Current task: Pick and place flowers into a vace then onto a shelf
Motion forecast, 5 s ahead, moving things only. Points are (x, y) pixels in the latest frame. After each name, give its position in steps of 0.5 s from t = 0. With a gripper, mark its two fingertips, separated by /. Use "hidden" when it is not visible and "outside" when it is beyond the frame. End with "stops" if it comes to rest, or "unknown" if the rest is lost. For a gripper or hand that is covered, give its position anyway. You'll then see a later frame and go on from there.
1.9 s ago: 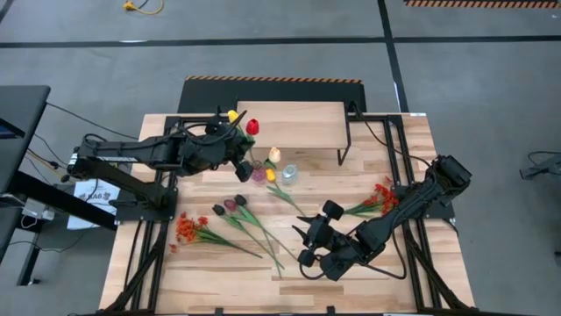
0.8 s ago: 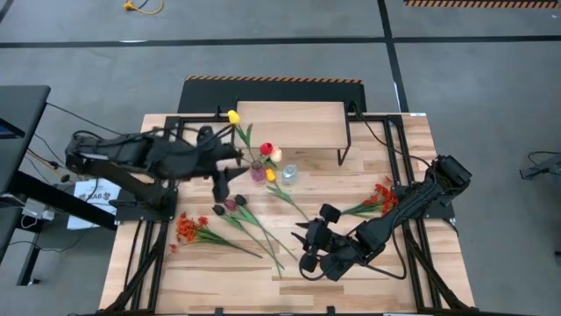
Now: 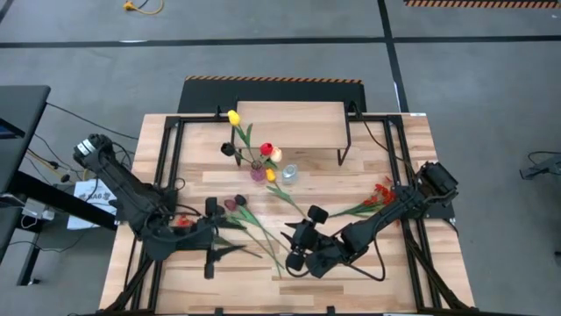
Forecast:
robot's left gripper: (247, 228)/(247, 244) (243, 245)/(240, 261) (231, 247)/(229, 262) (229, 247)/(227, 263) (227, 249)/(226, 265) (227, 250)/(225, 265) (227, 252)/(225, 267) (227, 252)/(225, 267) (226, 253)/(224, 269) (226, 258)/(223, 274) (225, 260)/(222, 276)
robot's right gripper: (282, 232)/(285, 225) (279, 239)/(282, 231) (277, 240)/(279, 233) (274, 239)/(276, 232) (273, 246)/(275, 238) (257, 254)/(258, 245) (247, 255)/(248, 247) (252, 259)/(252, 251) (250, 251)/(250, 243) (238, 256)/(238, 248) (239, 251)/(239, 243)

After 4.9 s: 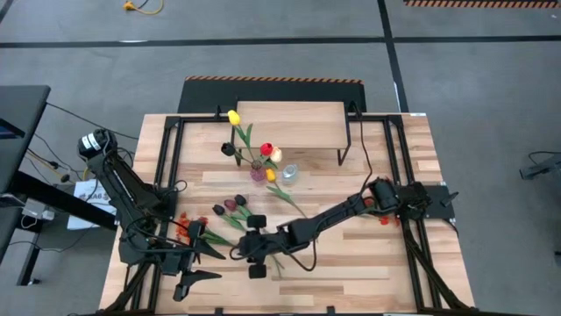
robot's right gripper: (238, 252)/(238, 245) (242, 249)/(242, 242) (247, 248)/(247, 240) (246, 251)/(246, 244) (243, 251)/(244, 244) (242, 259)/(242, 251) (241, 257)/(241, 251) (242, 254)/(242, 251) (244, 250)/(244, 250) (253, 246)/(253, 246) (256, 246)/(256, 246)

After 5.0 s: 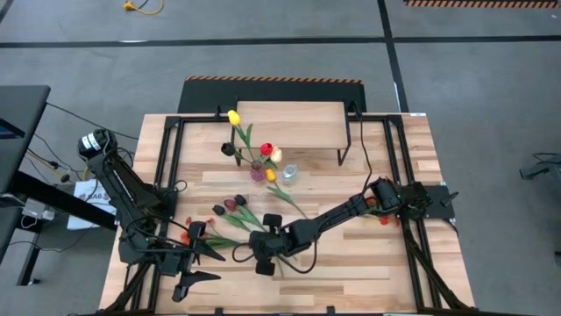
orange flower bunch: (209, 240) (211, 241) (211, 241) (211, 241) (211, 242) (210, 243) (212, 241) (214, 239) (227, 224) (231, 214) (231, 209)
robot's left gripper: (225, 262)/(221, 277) (225, 262)/(221, 278) (225, 262)/(221, 278) (225, 262)/(221, 277) (225, 262)/(221, 277) (225, 262)/(221, 277) (225, 262)/(221, 278) (225, 262)/(221, 277) (225, 262)/(221, 277) (224, 268)/(219, 284) (215, 289)/(207, 303)
robot's right gripper: (256, 246)/(256, 246) (258, 247)/(258, 247) (259, 248)/(259, 248) (253, 251)/(253, 247) (253, 254)/(253, 247) (253, 251)/(253, 248) (254, 248)/(254, 248) (256, 245)/(256, 245) (269, 237)/(269, 237) (278, 233)/(278, 233) (281, 227)/(281, 227)

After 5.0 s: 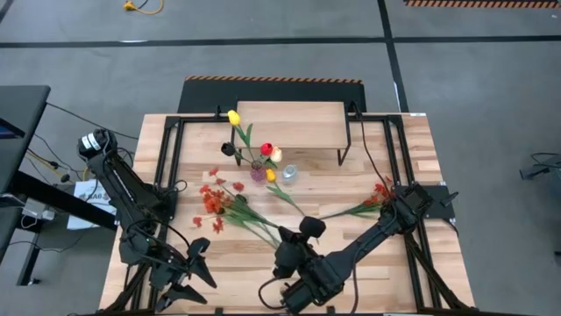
orange flower bunch: (231, 209) (230, 207) (227, 197) (228, 189) (229, 187) (229, 193) (212, 211) (191, 232) (182, 247) (221, 243) (260, 238)
robot's left gripper: (215, 289)/(207, 303) (201, 314)/outside (244, 254)/(241, 269) (254, 242)/(251, 257) (268, 229)/(267, 244) (271, 221)/(272, 236) (271, 220)/(273, 234) (269, 222)/(271, 237) (255, 234)/(257, 249) (249, 237)/(252, 252) (262, 234)/(263, 249)
robot's right gripper: (281, 227)/(281, 227) (280, 227)/(280, 227) (282, 218)/(282, 218) (283, 212)/(283, 212) (282, 217)/(282, 217) (283, 221)/(283, 221) (297, 201)/(297, 201) (257, 208)/(257, 208) (261, 235)/(261, 235) (310, 225)/(310, 225) (287, 239)/(287, 239)

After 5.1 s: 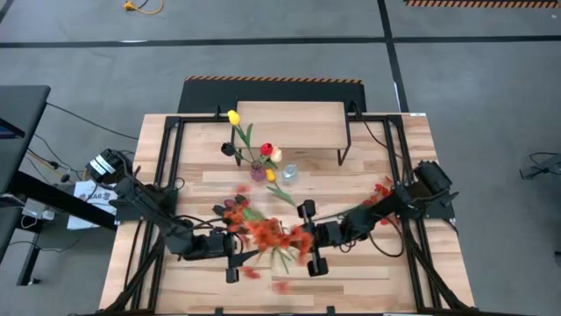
orange flower bunch: (267, 237) (251, 237) (243, 236) (241, 238) (240, 241) (238, 243) (235, 245) (233, 247) (228, 231) (228, 205) (230, 178)
robot's left gripper: (263, 234)/(264, 249) (266, 236)/(266, 251) (269, 228)/(270, 243) (270, 227)/(272, 242) (268, 226)/(271, 241) (264, 226)/(268, 241) (265, 233)/(266, 236) (264, 231)/(264, 231) (248, 223)/(248, 223) (246, 204)/(246, 204) (241, 178)/(241, 178)
robot's right gripper: (283, 241)/(283, 241) (272, 241)/(272, 241) (268, 243)/(268, 243) (268, 244)/(268, 244) (268, 244)/(268, 243) (268, 244)/(268, 243) (268, 243)/(267, 242) (267, 243)/(266, 237) (267, 246)/(265, 229) (265, 249)/(263, 233) (263, 243)/(262, 226)

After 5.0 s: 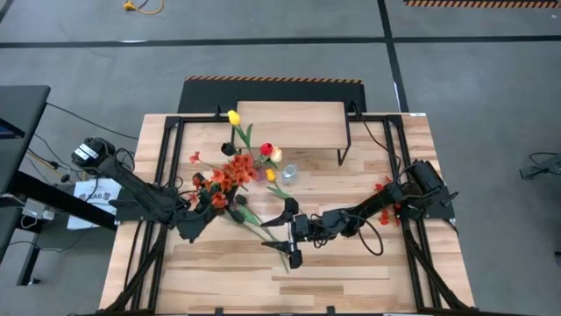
orange flower bunch: (230, 178) (232, 169) (234, 159) (238, 152) (241, 147) (242, 147) (245, 152) (248, 157) (249, 160) (250, 163) (252, 166)
robot's left gripper: (241, 178)/(241, 178) (245, 171)/(245, 171) (247, 161)/(247, 161) (248, 154)/(248, 154) (250, 149)/(251, 150) (252, 150)/(254, 151) (251, 149)/(255, 152) (251, 150)/(258, 157) (251, 154)/(260, 164) (247, 161)/(256, 172) (235, 171)/(243, 182)
robot's right gripper: (263, 243)/(262, 226) (268, 262)/(263, 246) (283, 273)/(274, 260) stops

